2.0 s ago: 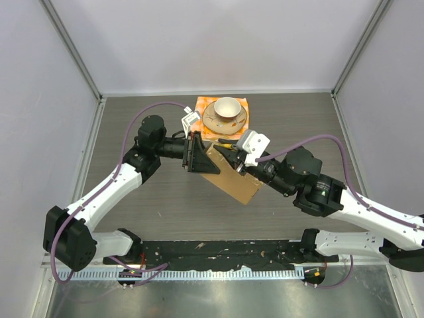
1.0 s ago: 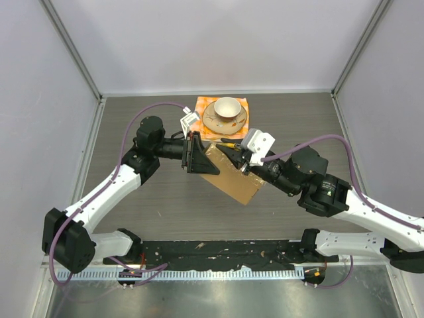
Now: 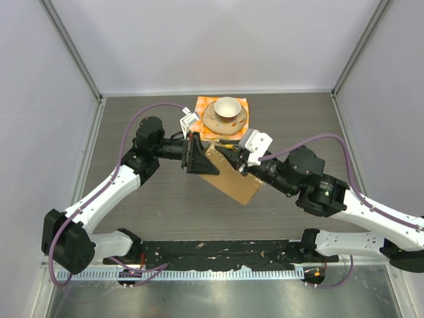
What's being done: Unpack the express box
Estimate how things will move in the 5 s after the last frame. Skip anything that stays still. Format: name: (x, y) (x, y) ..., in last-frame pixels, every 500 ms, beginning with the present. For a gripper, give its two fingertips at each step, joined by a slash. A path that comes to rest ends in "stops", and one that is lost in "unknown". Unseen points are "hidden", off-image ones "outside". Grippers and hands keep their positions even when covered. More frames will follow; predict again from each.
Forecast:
brown cardboard box: (232, 174) (232, 173) (231, 175) (232, 180) (232, 181) (228, 182) (221, 181) (213, 161) (212, 160) (213, 171) (213, 172)
yellow utility knife: (233, 147) (229, 146) (230, 149) (241, 153) (245, 158) (246, 162) (246, 165) hidden hidden (239, 167) (236, 166)
robot's left gripper: (220, 167)/(219, 171) (220, 167)/(220, 170) (220, 169)/(220, 171) (221, 172)/(221, 174) (221, 171)/(221, 173) (219, 170)/(219, 173) (215, 166)/(215, 169) (200, 145)/(204, 146) (204, 149)/(206, 152) (207, 156)/(207, 161) (208, 157)/(207, 162)
robot's right gripper: (217, 145)/(219, 140) (216, 144)/(219, 139) (218, 148)/(221, 144) (224, 151)/(227, 147) (229, 158)/(232, 154) (231, 165)/(234, 161) (230, 169)/(233, 165) (238, 187)/(241, 184) (246, 173)/(249, 170) (221, 165)/(225, 162) (222, 162)/(225, 158)

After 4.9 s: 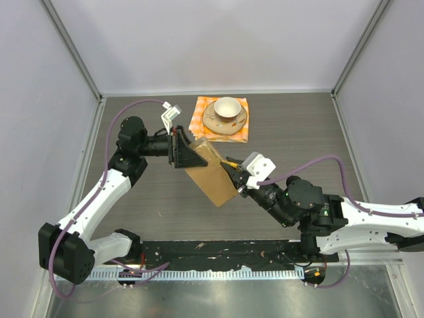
brown cardboard box: (213, 172) (213, 172) (213, 173) (213, 176) (213, 176) (213, 175) (213, 176) (211, 178) (209, 178) (207, 177) (203, 168)
yellow utility knife: (236, 166) (236, 167) (236, 169) (237, 171) (241, 177) (245, 181) (247, 184) (248, 187) (246, 190) (241, 192) (240, 199)
robot's right gripper: (222, 162)/(225, 158) (221, 163)/(224, 159) (222, 163)/(225, 159) (223, 166)/(227, 163) (230, 173)/(234, 170) (234, 178)/(237, 174) (236, 181)/(239, 178) (236, 186)/(240, 183) (236, 190)/(240, 187) (230, 189)/(233, 186) (232, 196)/(236, 194)

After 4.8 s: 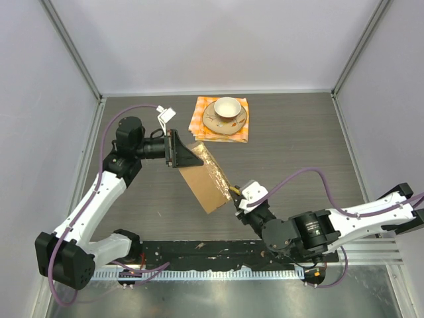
brown cardboard box: (206, 178) (195, 145) (197, 149) (200, 160) (201, 164) (201, 165) (199, 167) (195, 170) (194, 176) (192, 182) (197, 175)
yellow utility knife: (240, 193) (242, 211) (261, 193) (244, 186) (229, 182) (227, 179) (242, 167) (261, 156) (267, 159) (275, 161) hidden
robot's left gripper: (199, 157)/(202, 159) (191, 138)/(195, 141) (189, 131)/(192, 137) (196, 143)/(196, 150) (198, 149)/(198, 156) (198, 150)/(198, 157) (198, 154)/(198, 162) (192, 156)/(192, 167) (189, 166)/(190, 177) (191, 168)/(191, 180) (195, 160)/(195, 171)
robot's right gripper: (231, 191)/(235, 188) (240, 211)/(244, 208) (255, 197)/(259, 194) (239, 191)/(243, 187) (224, 181)/(228, 178) (224, 180)/(228, 176) (235, 174)/(239, 171) (256, 152)/(259, 151) (258, 163)/(260, 164) (267, 157)/(286, 164) (244, 166)/(258, 152)

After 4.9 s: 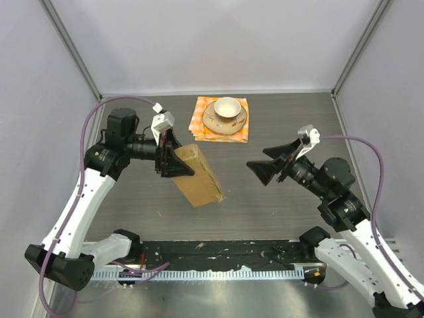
brown cardboard box: (197, 175) (199, 176) (200, 177) (202, 178) (202, 178) (203, 174) (201, 175) (200, 175) (201, 177) (204, 184) (204, 187)
robot's left gripper: (195, 161)/(195, 172) (197, 160)/(196, 170) (197, 162)/(196, 172) (199, 164)/(197, 175) (198, 165)/(197, 175) (199, 161)/(198, 172) (199, 162)/(198, 172) (198, 160)/(196, 171) (198, 167)/(196, 178) (200, 174)/(196, 185) (200, 173)/(196, 183)
robot's right gripper: (248, 160)/(264, 149) (216, 183)/(226, 162) (214, 180)/(222, 163) (216, 180)/(224, 163) (218, 178)/(226, 162) (220, 170)/(226, 159) (206, 170)/(215, 158) (203, 157)/(213, 147) (195, 150)/(205, 140) (202, 158)/(205, 153) (204, 171)/(216, 156)

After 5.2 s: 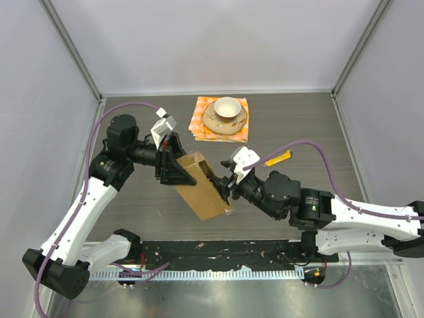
brown cardboard box: (203, 186) (201, 185) (201, 184) (204, 184) (207, 188) (205, 181) (210, 169) (205, 170) (194, 174) (189, 174) (185, 179)
robot's left gripper: (200, 172)/(197, 182) (200, 169)/(197, 179) (200, 167)/(197, 177) (199, 166)/(196, 176) (200, 173)/(194, 185) (201, 168)/(191, 188) (182, 157)/(179, 164) (181, 155)/(179, 162) (181, 151)/(179, 166) (181, 152)/(180, 166) (182, 156)/(180, 170)
robot's right gripper: (208, 176)/(220, 162) (216, 186)/(228, 173) (221, 193)/(234, 181) (228, 195)/(231, 192) (238, 195)/(238, 193) (235, 183)/(236, 182) (236, 176)/(236, 175) (230, 177)/(231, 176) (216, 169)/(217, 168) (213, 169)/(215, 164) (209, 163)/(217, 148)

